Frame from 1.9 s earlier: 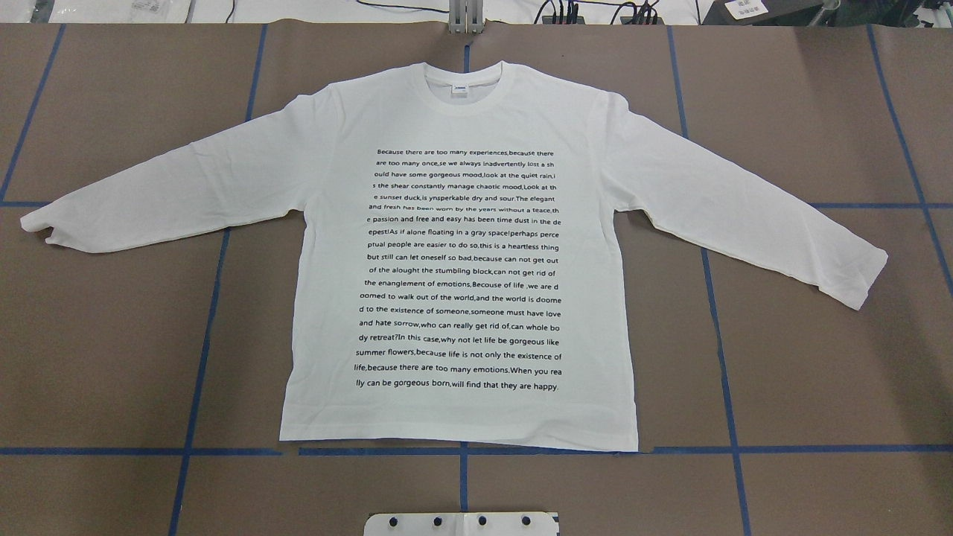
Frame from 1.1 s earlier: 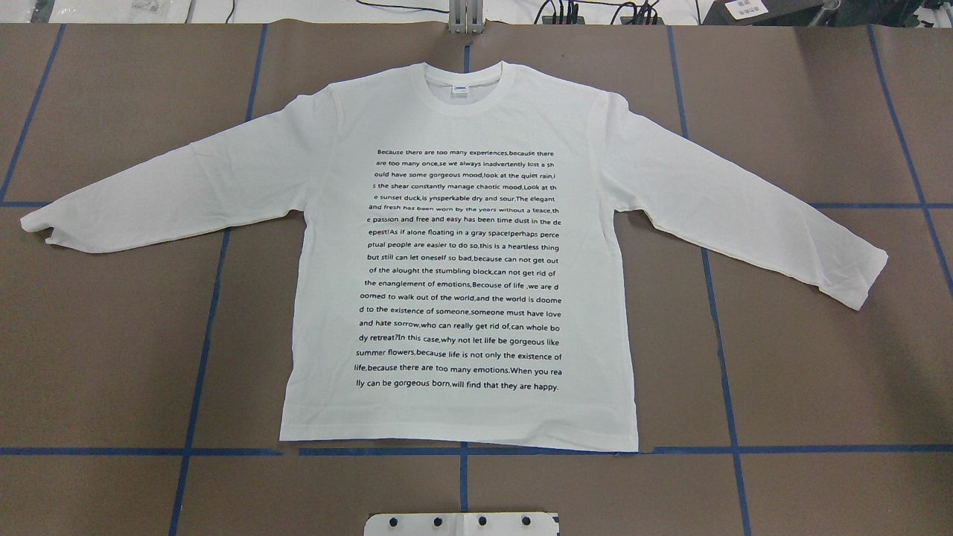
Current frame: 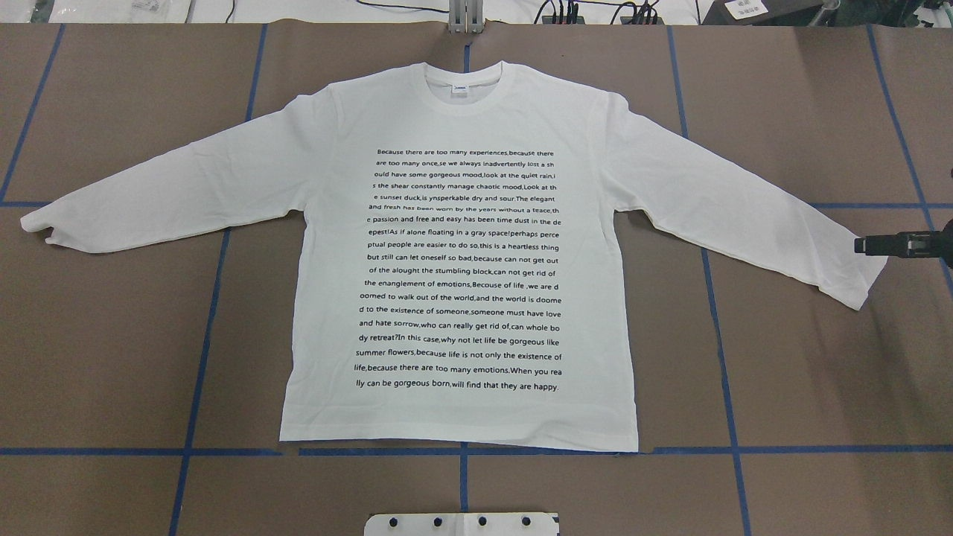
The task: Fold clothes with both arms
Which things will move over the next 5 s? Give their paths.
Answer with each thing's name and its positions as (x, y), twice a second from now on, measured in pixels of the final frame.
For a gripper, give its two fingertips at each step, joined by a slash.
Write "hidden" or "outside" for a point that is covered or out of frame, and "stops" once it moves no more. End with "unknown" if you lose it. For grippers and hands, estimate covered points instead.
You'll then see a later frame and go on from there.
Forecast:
white long-sleeve printed shirt: (460, 247) (460, 247) (460, 247) (460, 247) (460, 247) (459, 246) (451, 245) (442, 245) (434, 247) (426, 250) (426, 250)
robot's right gripper: (856, 246)/(908, 245) (845, 276)/(888, 280) (845, 289)/(883, 292) (839, 291)/(874, 294) (852, 290)/(853, 290) (860, 269)/(861, 269) (829, 179)/(830, 179) (726, 77)/(727, 77) (539, 45)/(540, 45) (397, 91)/(398, 91) (368, 156)/(369, 156)

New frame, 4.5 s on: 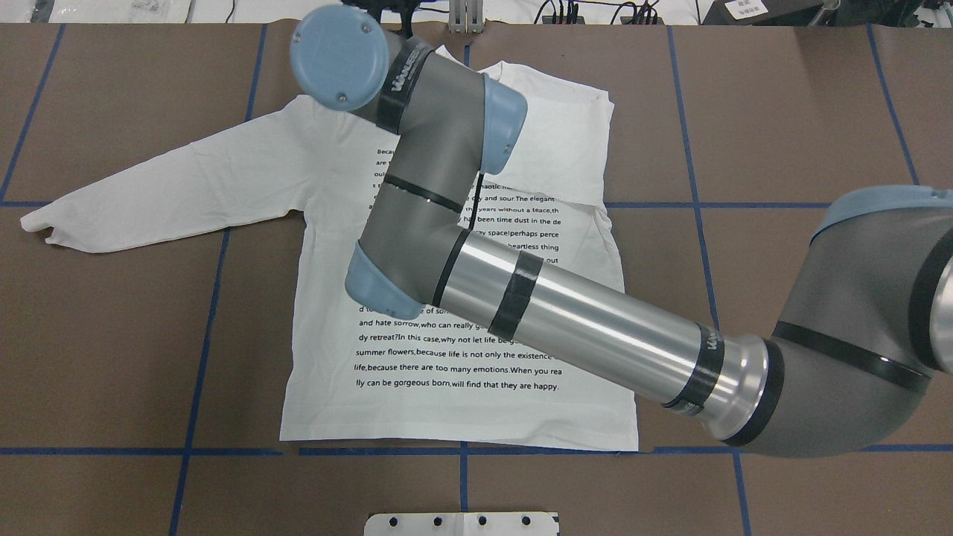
robot's left gripper: outside outside outside outside outside outside outside outside/(37, 233) (21, 210)/(59, 237) (29, 214)/(66, 241) (41, 225)/(61, 240)
robot's right gripper: (395, 93)/(396, 93) (367, 157)/(369, 157) (348, 152)/(386, 153) (378, 148)/(432, 150) (418, 126)/(454, 127) (479, 91)/(536, 90) (657, 91)/(718, 79) (788, 102)/(847, 83) (814, 104)/(873, 83) stops

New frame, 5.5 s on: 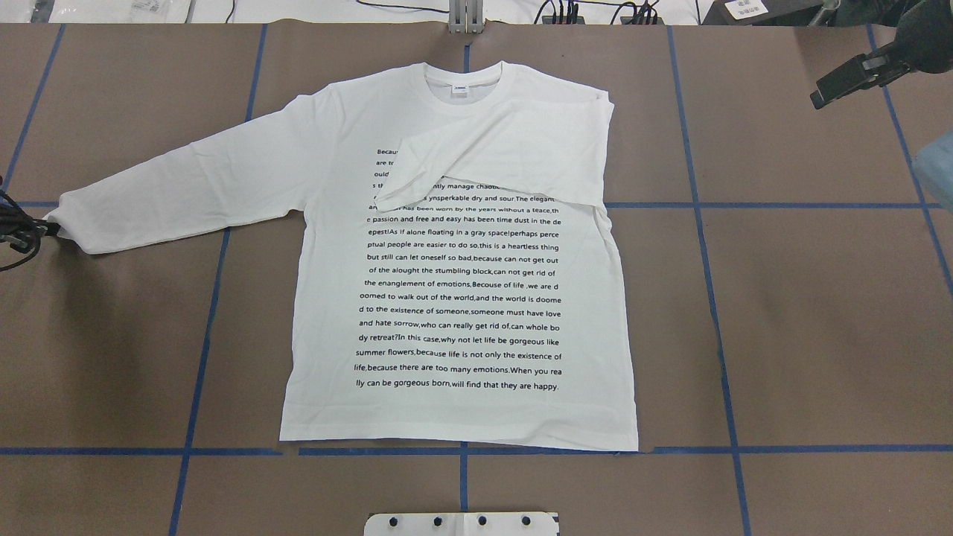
white long-sleeve printed shirt: (426, 250) (431, 249) (436, 249) (453, 256) (461, 260) stops
robot's left gripper: (57, 228)/(58, 229) (79, 185)/(80, 186) (143, 96)/(143, 96) (330, 57)/(331, 57) (502, 84)/(503, 83) (516, 147)/(536, 141) (482, 165)/(535, 159) (364, 129)/(413, 137) (249, 99)/(290, 119) (229, 106)/(269, 126) (225, 109)/(265, 129)
robot's right gripper: (815, 102)/(874, 80) (815, 101)/(874, 81) (815, 102)/(874, 82) (815, 102)/(874, 82) (815, 102)/(874, 81) (816, 102)/(875, 82) (784, 100)/(844, 84) (620, 121)/(681, 113) (506, 127)/(562, 121) (483, 153)/(531, 146) (493, 170)/(532, 163)

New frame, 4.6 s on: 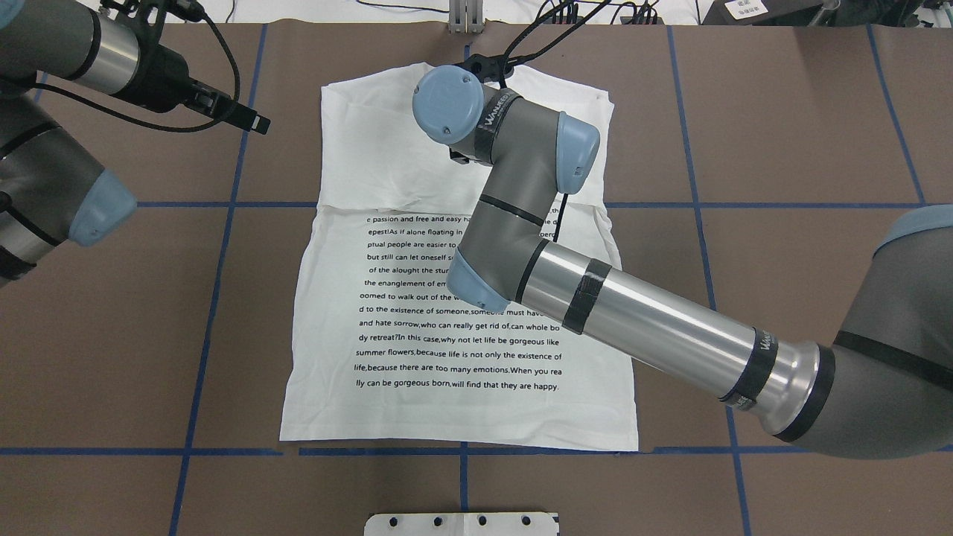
robot's right gripper: (487, 158)/(532, 151) (496, 173)/(531, 166) (504, 177)/(530, 169) (509, 179)/(530, 169) (506, 186)/(526, 177) (513, 184)/(517, 182) (515, 181)/(516, 181) (559, 189)/(560, 188) (586, 194)/(587, 194) (570, 196)/(593, 189) (552, 200)/(611, 191)

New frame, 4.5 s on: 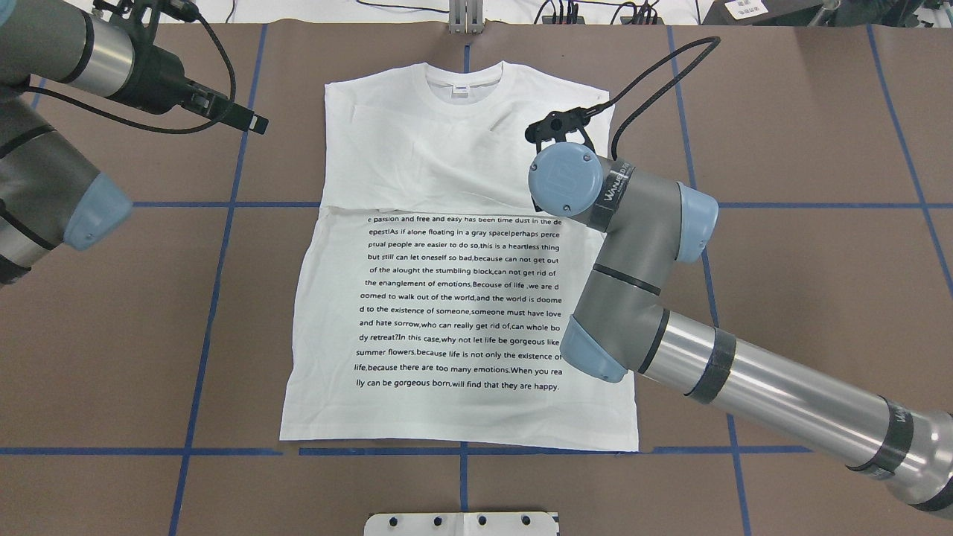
robot's left gripper: (225, 106)/(266, 127) (215, 115)/(258, 132) (187, 217)/(233, 234) (227, 321)/(279, 331) (248, 389)/(303, 394) (263, 403)/(310, 408) (278, 409)/(306, 412) (282, 421)/(309, 424) (288, 428)/(308, 431) (295, 429)/(300, 429) (305, 425)/(306, 425)
robot's right gripper: (569, 196)/(593, 188) (553, 201)/(612, 192) (592, 258)/(654, 260) (603, 341)/(666, 345) (600, 359)/(663, 362) (600, 359)/(663, 363) (600, 358)/(663, 361) (600, 359)/(663, 362) (600, 360)/(662, 363) (600, 361)/(662, 364) (605, 372)/(666, 376)

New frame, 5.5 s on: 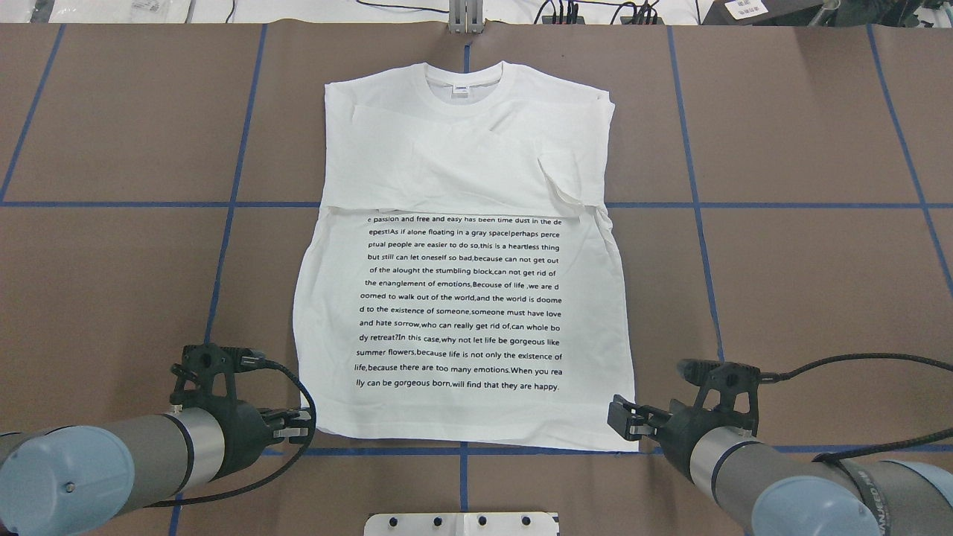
white long-sleeve printed shirt: (463, 261) (463, 261) (463, 261) (463, 261) (466, 273) (469, 288) (469, 280) (468, 230) (470, 219) stops
robot's left gripper: (309, 414)/(309, 414) (308, 404)/(309, 404) (306, 399)/(307, 399) (303, 397)/(304, 397) (287, 399)/(288, 400) (244, 422)/(245, 422) (257, 326)/(257, 326) (275, 195)/(276, 195) (303, 150)/(304, 150) (321, 132)/(322, 132) (328, 139)/(328, 139)
robot's right gripper: (615, 399)/(670, 403) (614, 422)/(647, 423) (614, 430)/(643, 432) (624, 437)/(630, 437) (634, 436)/(635, 436) (703, 422)/(704, 422) (697, 315)/(698, 315) (664, 183)/(666, 184) (637, 119)/(638, 119) (614, 110)/(615, 110) (608, 136)/(609, 136)

